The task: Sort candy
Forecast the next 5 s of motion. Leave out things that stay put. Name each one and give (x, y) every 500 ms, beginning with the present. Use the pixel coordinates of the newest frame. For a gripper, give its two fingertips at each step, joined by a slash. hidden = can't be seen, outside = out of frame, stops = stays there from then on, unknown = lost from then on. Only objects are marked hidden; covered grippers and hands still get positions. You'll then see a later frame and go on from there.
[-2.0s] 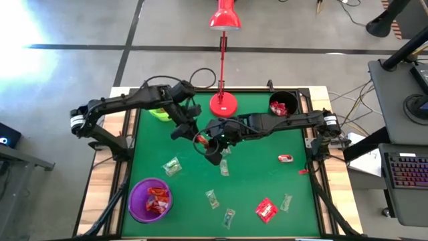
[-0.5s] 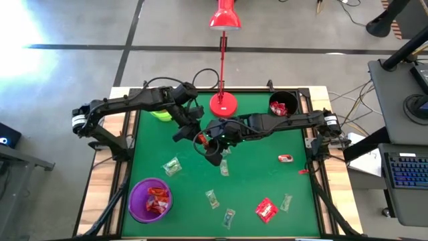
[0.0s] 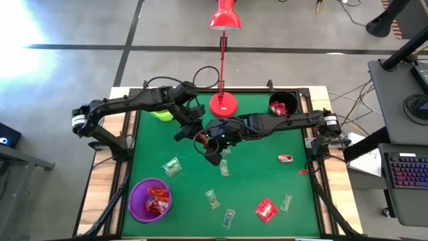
orange-red candy packet: (203, 140) (202, 141) (202, 141) (202, 142) (198, 145) (180, 157) (155, 178) (147, 195) (150, 201) (149, 203) (148, 204)
robot's left gripper: (207, 139)/(204, 143) (203, 141)/(202, 144) (203, 142)/(201, 144) (202, 143)/(201, 144) (201, 144)/(200, 145) (181, 153)/(180, 154) (153, 177)/(152, 178) (142, 192)/(141, 194) (142, 191)/(141, 196) (161, 166)/(160, 173) (159, 158)/(158, 165)
robot's right gripper: (205, 146)/(206, 144) (205, 146)/(206, 144) (205, 146)/(205, 144) (204, 147)/(205, 144) (203, 147)/(205, 143) (205, 146)/(206, 142) (206, 146)/(208, 142) (208, 147)/(209, 143) (212, 149)/(214, 144) stops

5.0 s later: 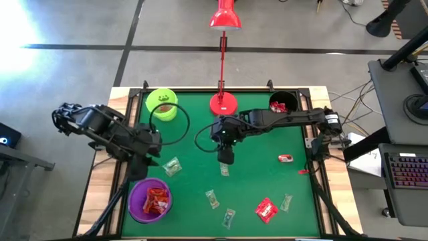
clear-wrapped candy: hidden hidden (226, 150) (226, 150) (225, 150) (224, 149) (222, 148) (217, 145) (207, 138) (197, 130) (195, 127)
robot's left gripper: (159, 158)/(158, 165) (157, 155)/(156, 162) (159, 150)/(158, 157) (160, 150)/(160, 157) (162, 147)/(161, 154) (162, 147)/(162, 154) (162, 147)/(162, 154) (164, 138)/(164, 145) (175, 134)/(176, 140) (183, 128)/(185, 133) (188, 127)/(190, 132)
robot's right gripper: (215, 149)/(216, 142) (217, 152)/(216, 143) (224, 158)/(222, 150) (224, 155)/(223, 148) (225, 156)/(224, 149) (224, 156)/(224, 148) (221, 151)/(220, 149) (215, 146)/(215, 146) (201, 137)/(201, 137) (200, 133)/(200, 133) (198, 125)/(198, 125)

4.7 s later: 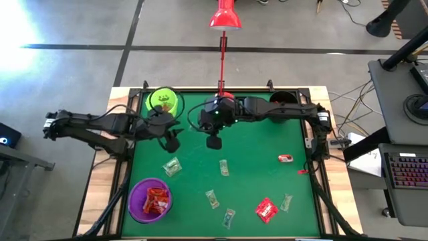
robot's left gripper: (181, 123)/(184, 128) (191, 127)/(193, 132) (194, 123)/(195, 128) stops

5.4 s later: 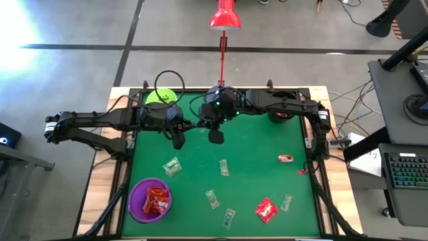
robot's right gripper: (198, 126)/(198, 125) (196, 126)/(196, 125) (195, 123)/(195, 122) (195, 124)/(195, 123) (195, 121)/(195, 120) (195, 114)/(195, 113) (194, 113)/(194, 112) (193, 112)/(193, 111) (193, 110)/(193, 109) (192, 108)/(192, 107) (191, 107)/(191, 106)

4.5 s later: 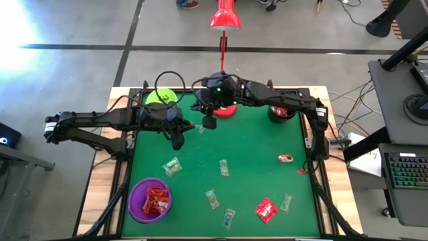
clear-wrapped candy: (197, 127) (197, 127) (197, 127) (197, 126) (196, 125) (187, 118) (167, 104) hidden hidden hidden (164, 107)
robot's left gripper: (195, 126)/(195, 126) (195, 126)/(195, 126) (195, 126)/(195, 126) (194, 125)/(194, 125) (194, 125)/(194, 125) (186, 118)/(186, 118) (165, 101)/(165, 101) (155, 97)/(155, 97) (155, 97)/(158, 99) (165, 121)/(168, 125) (167, 140)/(168, 145)
robot's right gripper: (192, 108)/(192, 107) (191, 107)/(191, 106) (191, 108)/(192, 101) (190, 109)/(192, 97) (190, 109)/(191, 97) (191, 110)/(193, 99) (197, 113)/(199, 102) (198, 109)/(200, 100) (199, 103)/(202, 93) (206, 99)/(209, 90) (213, 99)/(217, 91)

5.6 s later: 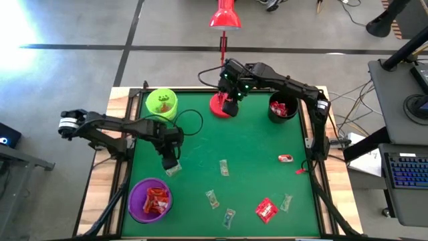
clear-wrapped candy: (171, 164) (171, 164) (170, 164) hidden hidden hidden hidden (165, 107) stops
robot's left gripper: (171, 156)/(172, 161) (172, 161)/(173, 166) (170, 162)/(171, 165) (173, 160)/(173, 160) (164, 125)/(164, 125) (157, 94)/(157, 94) (158, 89)/(161, 92) (157, 97)/(160, 101) (154, 98)/(156, 103) (149, 97)/(151, 102) (147, 97)/(150, 102)
robot's right gripper: (224, 107)/(227, 99) (227, 109)/(229, 101) (227, 110)/(230, 102) (227, 110)/(230, 103) (233, 114)/(236, 106) (236, 118)/(239, 111) (239, 124)/(242, 117) (243, 136)/(247, 129) (249, 153)/(255, 145) (256, 176)/(265, 171) (256, 186)/(266, 182)

